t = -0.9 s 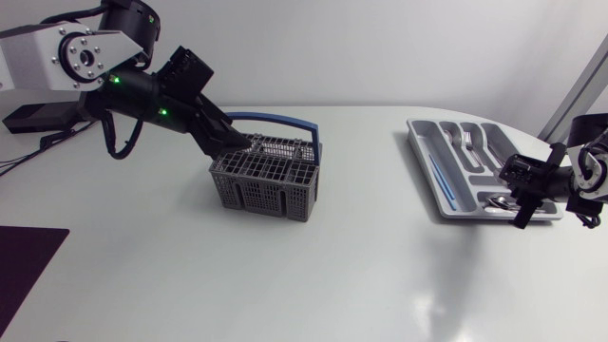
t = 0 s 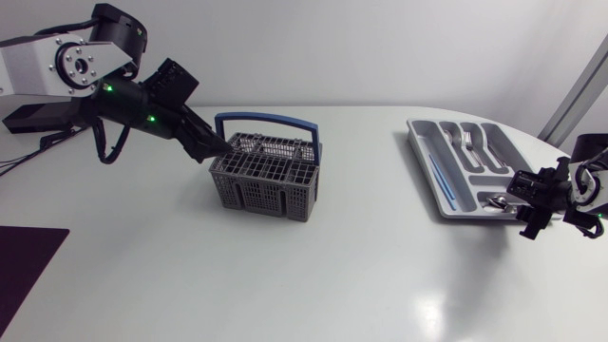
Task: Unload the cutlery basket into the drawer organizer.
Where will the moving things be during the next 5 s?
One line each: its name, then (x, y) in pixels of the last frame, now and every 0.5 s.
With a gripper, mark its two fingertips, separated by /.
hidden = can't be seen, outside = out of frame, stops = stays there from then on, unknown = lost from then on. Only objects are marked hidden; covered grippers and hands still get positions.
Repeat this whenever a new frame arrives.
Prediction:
robot's left gripper: (210, 135)/(231, 157) (188, 142)/(210, 160) (179, 165)/(200, 179) (195, 162)/(215, 177) (207, 164)/(227, 181) (209, 171)/(229, 188) (204, 169)/(223, 186) (187, 155)/(209, 172) (162, 146)/(189, 163) (151, 146)/(182, 164) (129, 153)/(167, 165)
robot's right gripper: (518, 211)/(529, 192) (469, 197)/(485, 170) (388, 196)/(403, 170) (335, 199)/(351, 176) (327, 192)/(342, 171) (332, 188)/(347, 169) (328, 191)/(343, 172) (347, 192)/(370, 164) (383, 190)/(412, 161) (414, 170)/(454, 143) (428, 182)/(473, 160)

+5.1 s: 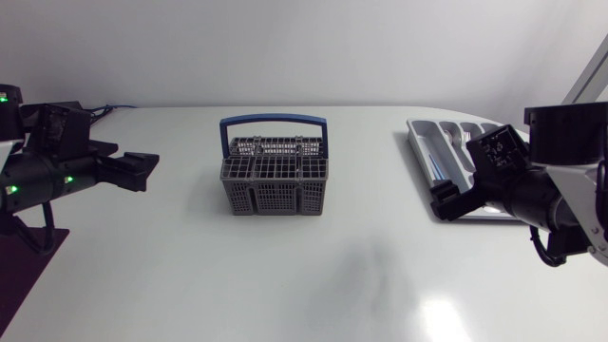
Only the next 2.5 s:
robot's left gripper: (121, 154)/(162, 165) (102, 162)/(150, 169) (92, 178)/(142, 183) (79, 190)/(132, 194) (74, 203)/(128, 206) (77, 212)/(129, 214)
robot's right gripper: (432, 186)/(478, 165) (469, 173)/(530, 160) (487, 183)/(552, 178) (482, 203)/(539, 202) (479, 210)/(534, 209) (479, 210)/(534, 209)

